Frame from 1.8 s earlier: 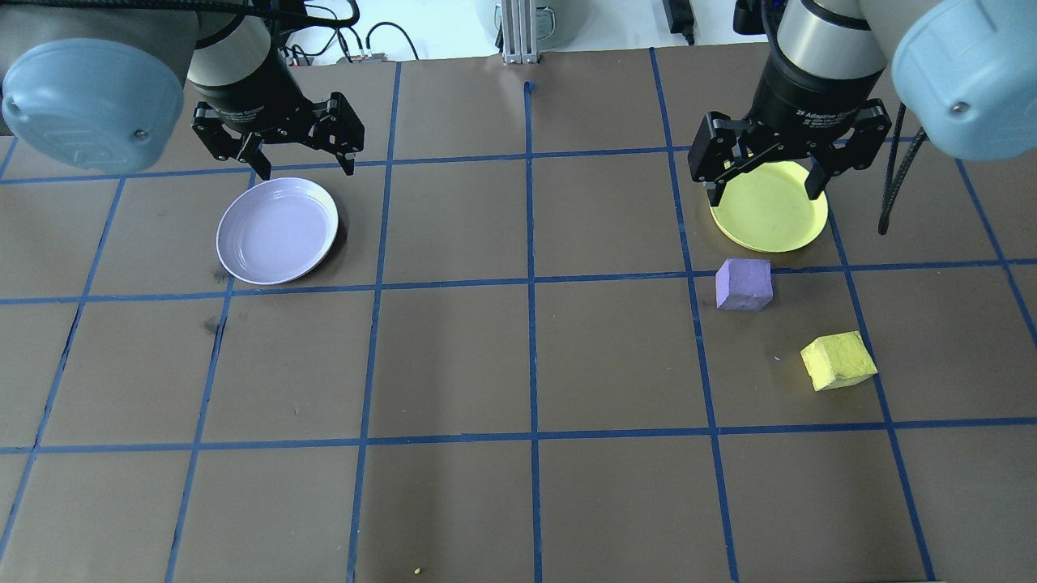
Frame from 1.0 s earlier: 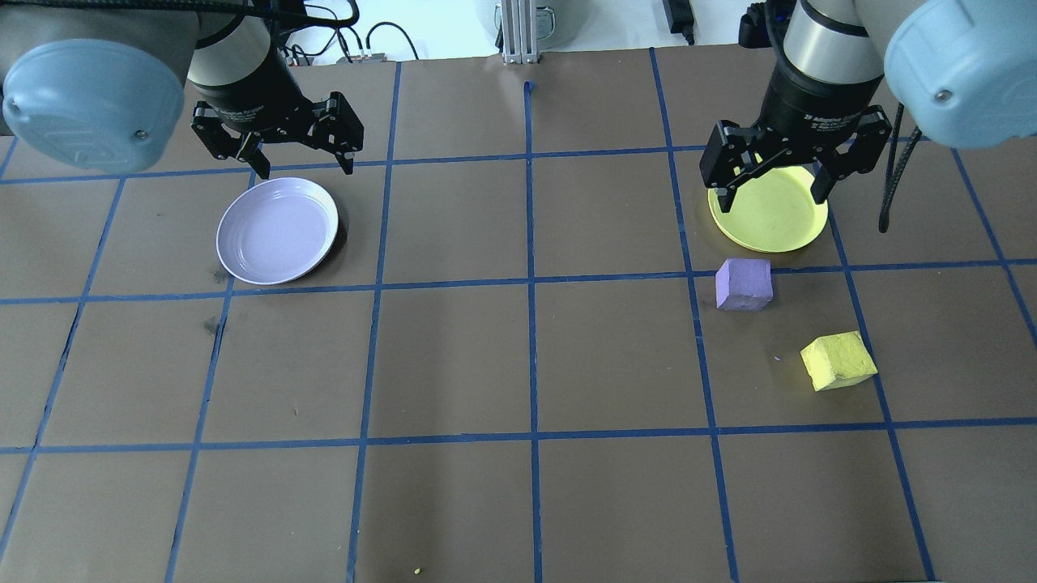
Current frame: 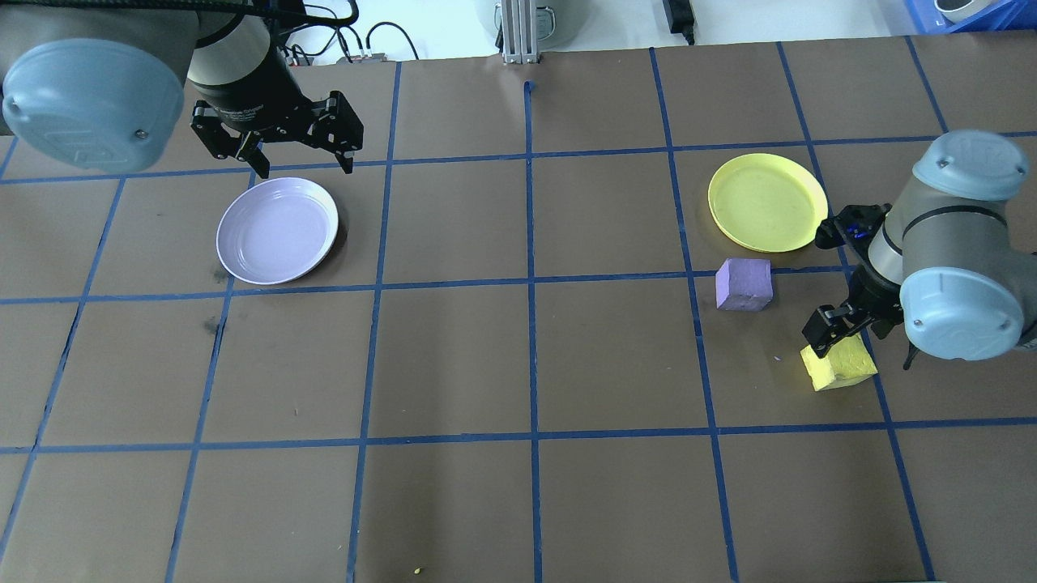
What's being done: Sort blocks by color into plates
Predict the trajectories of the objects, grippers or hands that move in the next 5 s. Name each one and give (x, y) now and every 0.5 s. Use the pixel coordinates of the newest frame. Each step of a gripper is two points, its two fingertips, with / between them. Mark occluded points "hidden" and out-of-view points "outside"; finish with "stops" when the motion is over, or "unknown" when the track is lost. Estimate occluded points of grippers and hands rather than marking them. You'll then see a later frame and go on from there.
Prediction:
yellow foam block: (838, 360) (840, 360) (859, 303) (811, 214) (789, 210) (775, 207) (770, 210) hidden hidden hidden hidden
purple foam block: (744, 283) (744, 283) (744, 283) (744, 283) (744, 283) (744, 283) (744, 283) (744, 283) (740, 284) (685, 283) (562, 313)
robot's right gripper: (826, 351)/(879, 336) (828, 373)/(850, 367) (848, 319)/(875, 315) (800, 224)/(832, 219) (754, 209)/(809, 201) (749, 207)/(805, 201) (740, 220)/(803, 226) (722, 270)/(782, 281) (746, 298)/(750, 298) (692, 289)/(699, 290) (531, 326)/(543, 327)

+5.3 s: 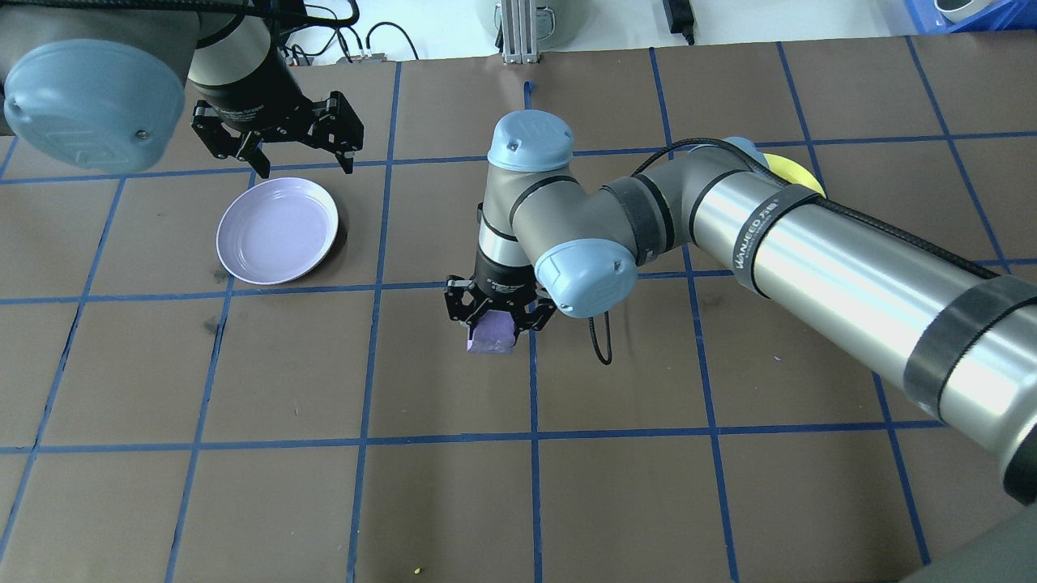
purple foam block: (493, 330) (438, 366) (438, 366) (438, 366) (438, 366) (438, 366) (438, 366) (436, 366) (431, 363) (405, 316) (335, 228)
robot's left gripper: (271, 172)/(348, 168) (271, 173)/(348, 168) (277, 179)/(353, 175) (325, 257)/(394, 252) (374, 304)/(437, 299) (390, 348)/(453, 346) (397, 361)/(458, 356) (435, 370)/(435, 370) (435, 367)/(435, 367) (405, 302)/(405, 302) (314, 209)/(314, 209)
robot's right gripper: (449, 336)/(509, 344) (433, 335)/(496, 341) (502, 274)/(569, 280) (641, 250)/(720, 250) (698, 240)/(791, 237) (698, 212)/(791, 208) stops

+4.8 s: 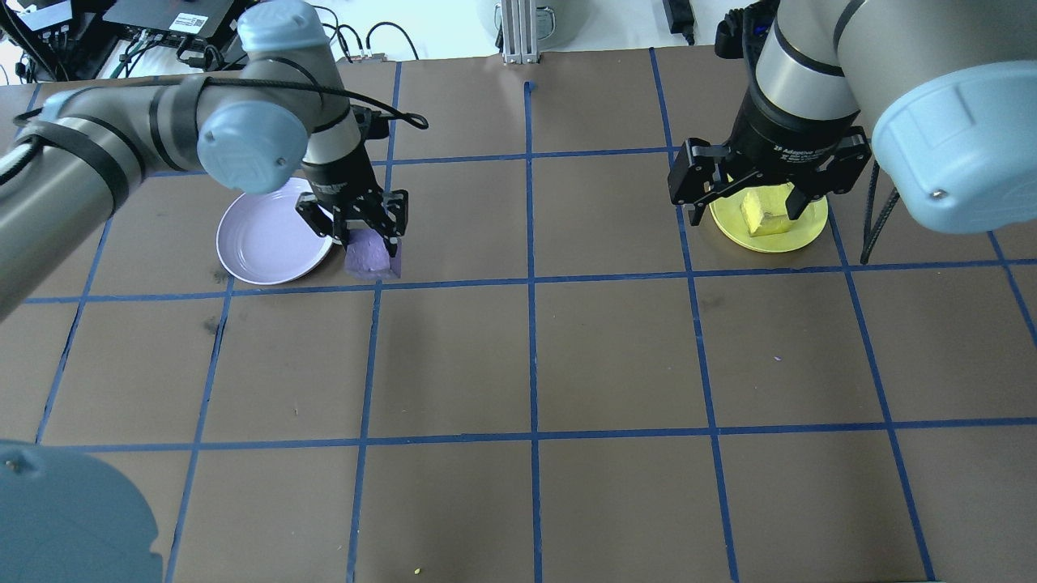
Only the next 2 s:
purple foam block: (373, 253) (285, 195) (282, 210) (283, 200) (280, 217)
robot's left gripper: (352, 232)/(352, 232) (287, 194)/(287, 194) (246, 193)/(298, 196) (228, 187)/(284, 189) (177, 160)/(249, 155)

